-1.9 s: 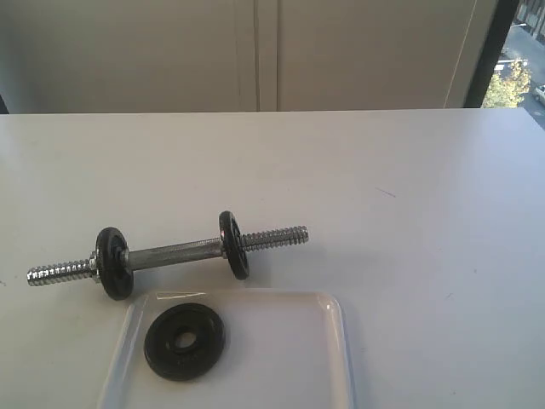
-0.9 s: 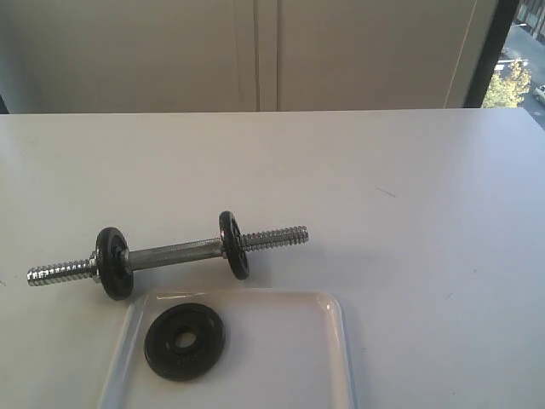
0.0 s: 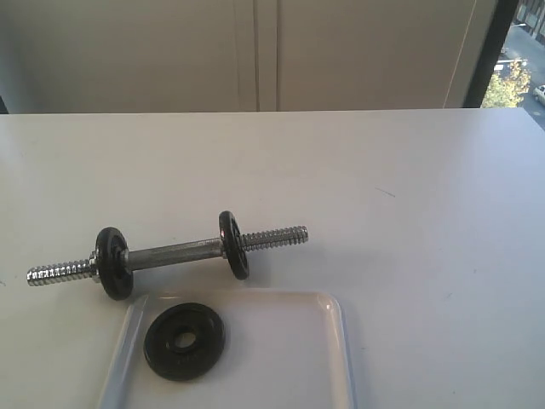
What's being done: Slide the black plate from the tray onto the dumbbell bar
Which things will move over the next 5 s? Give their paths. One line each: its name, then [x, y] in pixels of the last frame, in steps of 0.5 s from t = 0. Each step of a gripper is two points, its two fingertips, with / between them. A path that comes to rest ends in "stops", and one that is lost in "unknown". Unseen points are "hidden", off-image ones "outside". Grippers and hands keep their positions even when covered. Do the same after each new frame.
robot's left gripper: outside [15, 170]/[19, 172] [136, 205]/[138, 208] [175, 207]/[188, 251] [194, 216]/[205, 259] [197, 230]/[207, 273] [198, 227]/[209, 270] [198, 235]/[208, 278] [198, 235]/[208, 278] [198, 235]/[208, 277] [200, 234]/[211, 274]

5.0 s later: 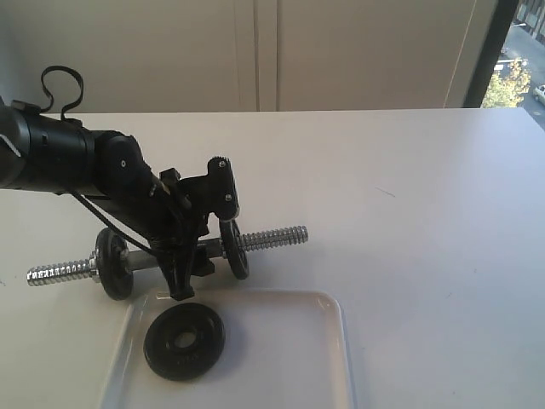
chrome dumbbell bar with plates: [170, 255] [169, 255] [167, 256] [166, 256] [169, 250] [171, 246] [171, 246] [171, 246] [171, 246] [171, 244] [172, 239]
robot's left gripper: [200, 234]/[211, 274] [203, 243]/[210, 267] [201, 244]/[207, 269] [200, 239]/[206, 264] [202, 227]/[209, 251] stops
robot's right gripper: outside outside outside [440, 251]/[467, 251] [227, 323]/[297, 263] [138, 368]/[215, 305] [138, 369]/[215, 314] [136, 370]/[214, 313] [132, 369]/[214, 311] [136, 375]/[216, 317] [143, 378]/[218, 317]

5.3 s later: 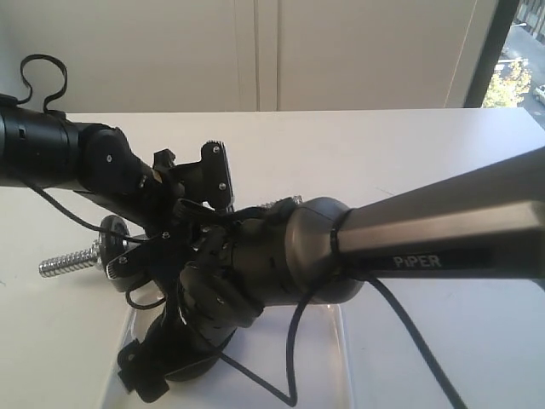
black weight plate: [184, 342] [182, 343] [182, 343] [200, 351] [254, 348] [287, 280] [318, 219] [332, 203] [321, 204] [305, 193] [290, 204]
robot's right gripper: [144, 381]/[219, 319] [145, 381]/[217, 318] [151, 381]/[219, 318] [166, 385]/[230, 326] outside/[292, 349] [273, 306]/[342, 264] [291, 220]/[342, 219] [316, 203]/[340, 230] [306, 189]/[328, 219] [289, 180]/[311, 210] [274, 191]/[295, 225]

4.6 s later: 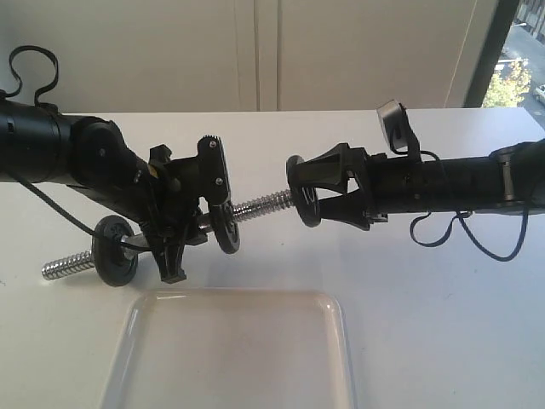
black weight plate: [303, 191] [286, 208] [265, 211] [245, 214] [228, 216] [223, 222] [232, 223] [235, 223] [238, 230] stops
chrome dumbbell bar with plates: [173, 233] [170, 242] [166, 240] [162, 238] [159, 237] [157, 239] [168, 239] [171, 239] [165, 243] stops
robot's right gripper: [288, 176]/[311, 207] [271, 191]/[292, 225] [244, 202]/[270, 232] [210, 208]/[242, 232] [197, 208]/[234, 234] [189, 209]/[229, 237] [221, 194]/[252, 228] [297, 182]/[322, 216] [312, 190]/[325, 210] [320, 161]/[320, 161] [353, 100]/[353, 100]

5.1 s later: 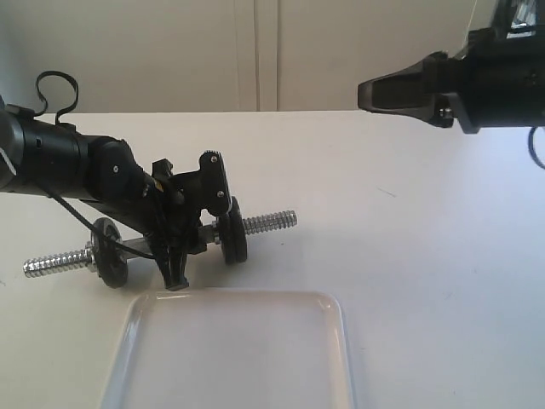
black weight plate: [238, 229] [238, 228] [237, 224] [231, 202] [225, 180] [221, 169] [224, 181] [225, 191] [224, 186] stops
chrome dumbbell bar with plates: [165, 243] [166, 241] [166, 236] [164, 214] [162, 192] [160, 181] [161, 193] [162, 202] [162, 197] stops
robot's left gripper: [199, 225]/[206, 249] [199, 225]/[205, 249] [200, 213]/[209, 241] [198, 190]/[203, 203] [167, 162]/[168, 164] [170, 169]/[171, 172] [169, 183]/[170, 185] [167, 191]/[169, 193] [166, 184]/[167, 186] stops
robot's right gripper: [361, 95]/[361, 95] [421, 82]/[421, 82] [487, 76]/[487, 76] stops

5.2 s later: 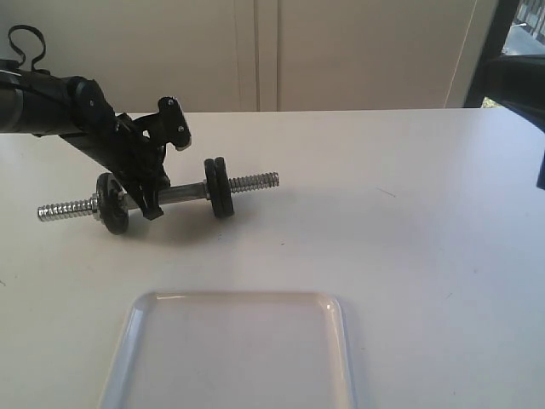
robot's left gripper: [166, 185]/[167, 187] [166, 184]/[167, 186] [167, 181]/[168, 183] [164, 159]/[165, 161] [132, 117]/[134, 119] [131, 124]/[133, 126] [46, 103]/[50, 104] outside outside outside outside
robot's right gripper: [487, 76]/[487, 76] [487, 76]/[487, 76] [487, 76]/[487, 76] [487, 76]/[487, 76] [487, 76]/[487, 76] [487, 76]/[487, 76] [487, 76]/[487, 76] [487, 77]/[487, 77] [487, 77]/[487, 77] outside outside

